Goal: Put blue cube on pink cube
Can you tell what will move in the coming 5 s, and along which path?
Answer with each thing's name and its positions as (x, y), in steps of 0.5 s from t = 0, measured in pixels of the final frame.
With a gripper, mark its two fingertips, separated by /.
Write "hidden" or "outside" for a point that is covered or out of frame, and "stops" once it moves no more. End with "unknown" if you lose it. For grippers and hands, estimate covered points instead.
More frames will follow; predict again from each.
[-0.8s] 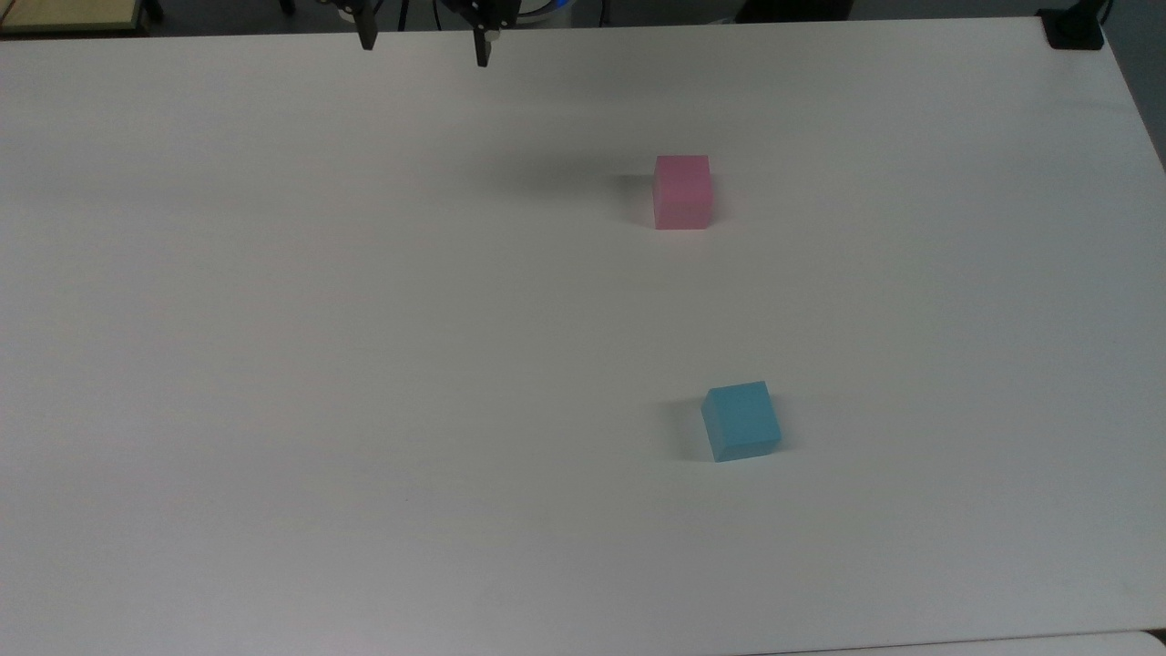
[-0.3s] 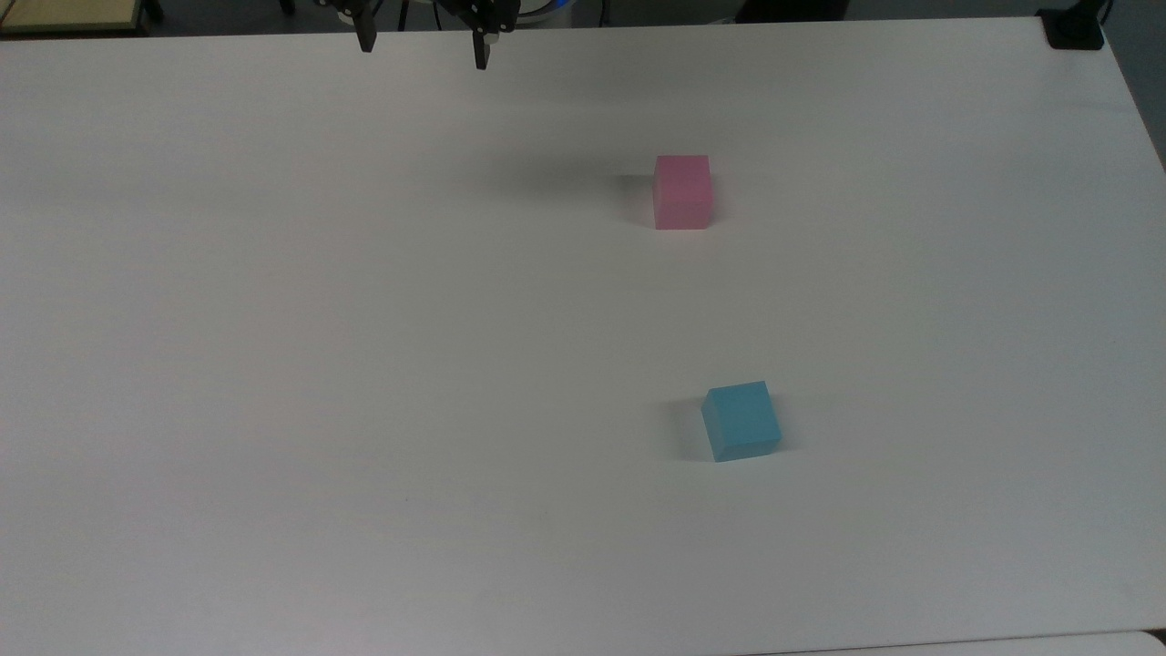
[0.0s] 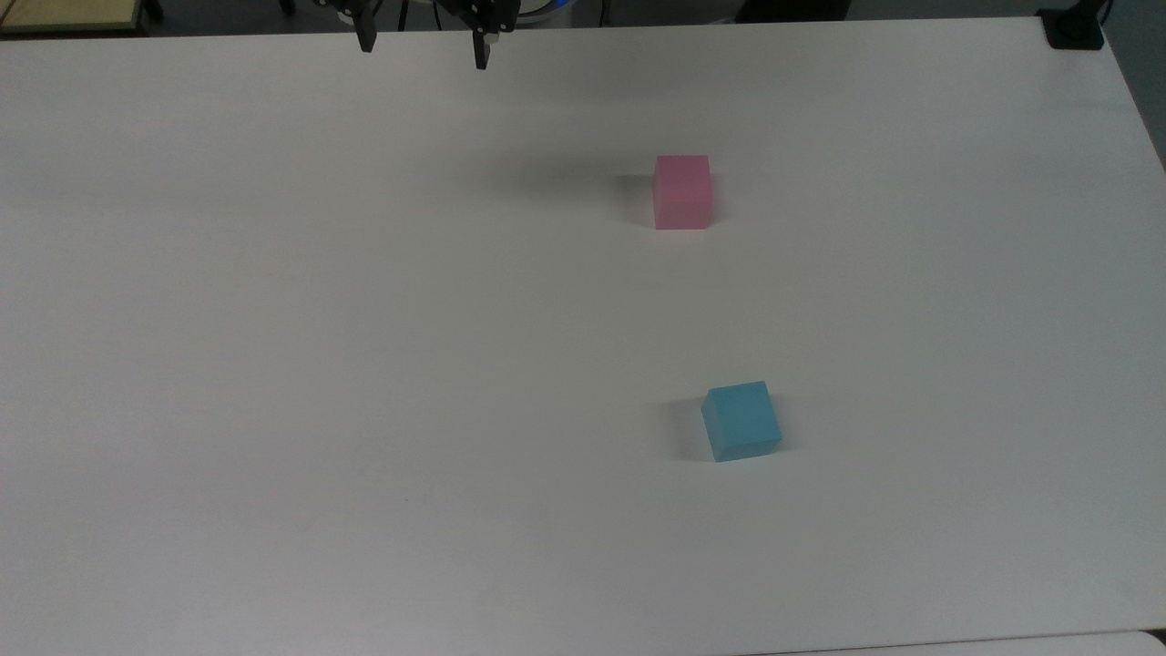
gripper: (376, 43)/(479, 58) (377, 43)/(480, 58) (384, 44)/(487, 59) (392, 46)/(496, 60) (398, 50)/(501, 63) (444, 76)/(545, 85) (510, 150)/(609, 152) (547, 169)/(645, 167) (611, 221)/(704, 212) (691, 311)/(780, 299) (691, 382)/(775, 372)

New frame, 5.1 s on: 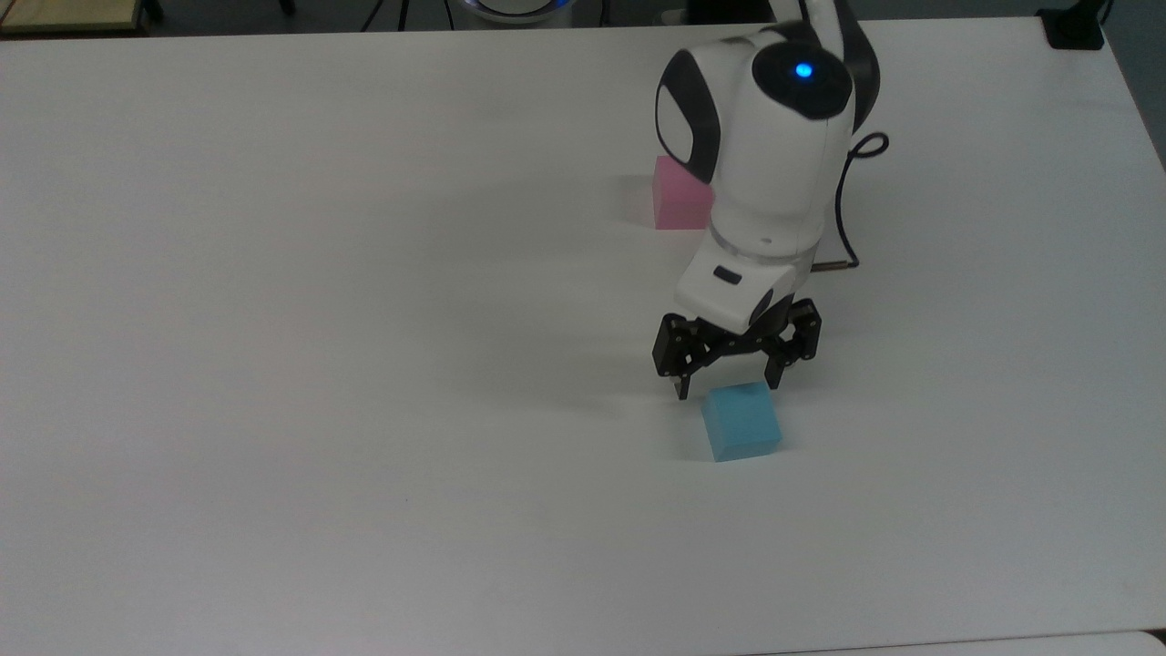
blue cube: (741, 421) (756, 421) (743, 424) (740, 425) (752, 426) (770, 404) (735, 290) (700, 198) (678, 165) stops
gripper: (687, 389)/(770, 379) (709, 411)/(790, 400) (704, 413)/(787, 405) (704, 415)/(785, 406) (720, 426)/(776, 419) (735, 408)/(792, 402) (696, 306)/(754, 302) (664, 187)/(722, 181) (652, 156)/(707, 148) (648, 158)/(705, 150) (638, 143)/(717, 134)

